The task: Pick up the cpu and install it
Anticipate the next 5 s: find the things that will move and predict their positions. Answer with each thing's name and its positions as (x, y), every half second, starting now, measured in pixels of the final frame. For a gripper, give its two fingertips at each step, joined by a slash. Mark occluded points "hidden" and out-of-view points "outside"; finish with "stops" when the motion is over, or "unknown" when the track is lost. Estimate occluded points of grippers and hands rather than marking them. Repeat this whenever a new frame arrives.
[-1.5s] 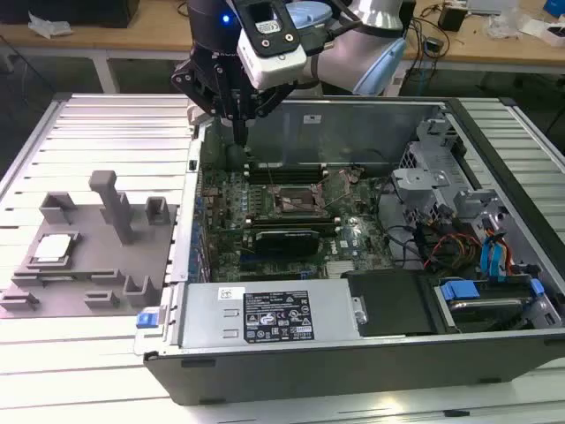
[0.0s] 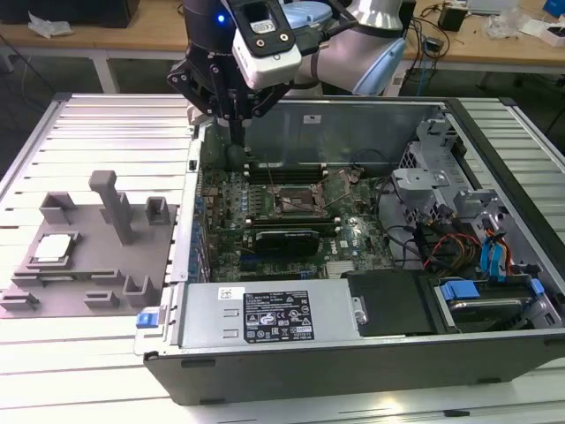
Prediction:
gripper: (239, 143)/(238, 143) (234, 143)/(234, 143) (231, 143)/(230, 143) (226, 143)/(225, 143) (222, 143)/(222, 143) (218, 143)/(217, 143) (212, 143)/(212, 143) (207, 143)/(206, 143) (200, 143)/(199, 143) (192, 143)/(192, 143) (185, 143)/(184, 143)

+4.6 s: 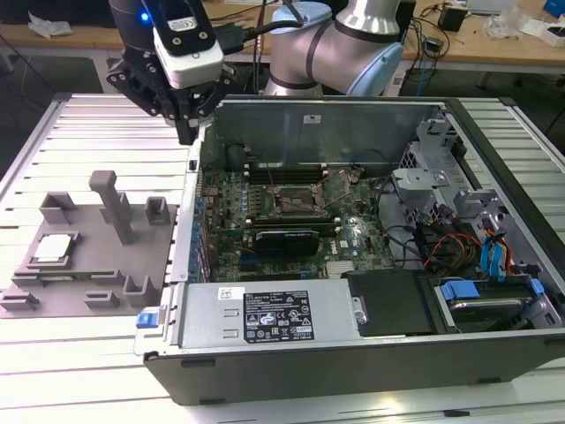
gripper: (190, 143)/(190, 143) (184, 143)/(183, 143) (178, 143)/(178, 143) (173, 143)/(173, 143) (167, 143)/(167, 143) (157, 143)/(156, 143) (145, 145)/(144, 145) (136, 149)/(136, 149) (126, 153)/(125, 153) (114, 155)/(113, 155) (102, 158)/(101, 158)

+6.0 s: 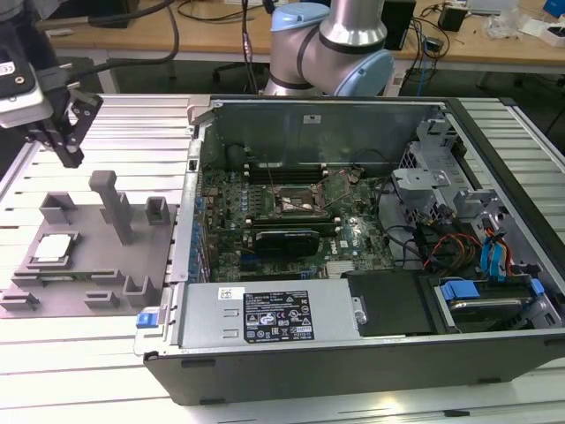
gripper: (76, 165)/(76, 165) (66, 170)/(66, 170) (60, 176)/(59, 176) (56, 182)/(55, 182) (54, 186)/(54, 186) (54, 186)/(54, 186) (54, 186)/(54, 186) (53, 188)/(52, 188) (52, 193)/(51, 193) (51, 197)/(50, 197) (50, 200)/(49, 200)

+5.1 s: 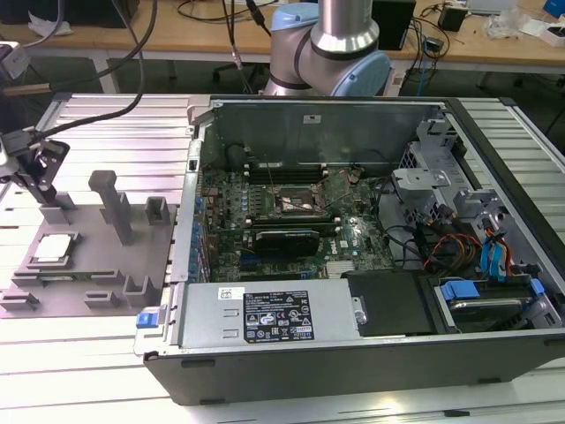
gripper: (50, 200)/(49, 200) (48, 203)/(48, 203) (48, 206)/(47, 206) (47, 211)/(46, 211) (46, 216)/(46, 216) (46, 219)/(45, 219) (45, 224)/(45, 224) (45, 227)/(45, 227) (45, 230)/(45, 230) (47, 234)/(46, 234) (48, 237)/(48, 237)

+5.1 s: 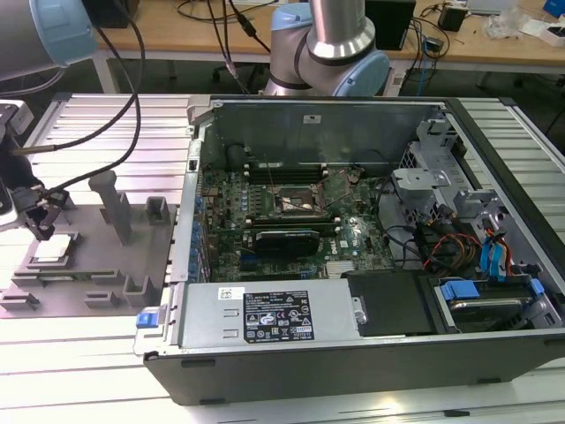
gripper: (48, 238)/(48, 238) (49, 239)/(49, 239) (49, 239)/(49, 239) (54, 239)/(44, 239) (64, 238)/(33, 238) (67, 237)/(28, 237) (68, 239)/(30, 239) (71, 242)/(32, 242) (72, 246)/(34, 245) stops

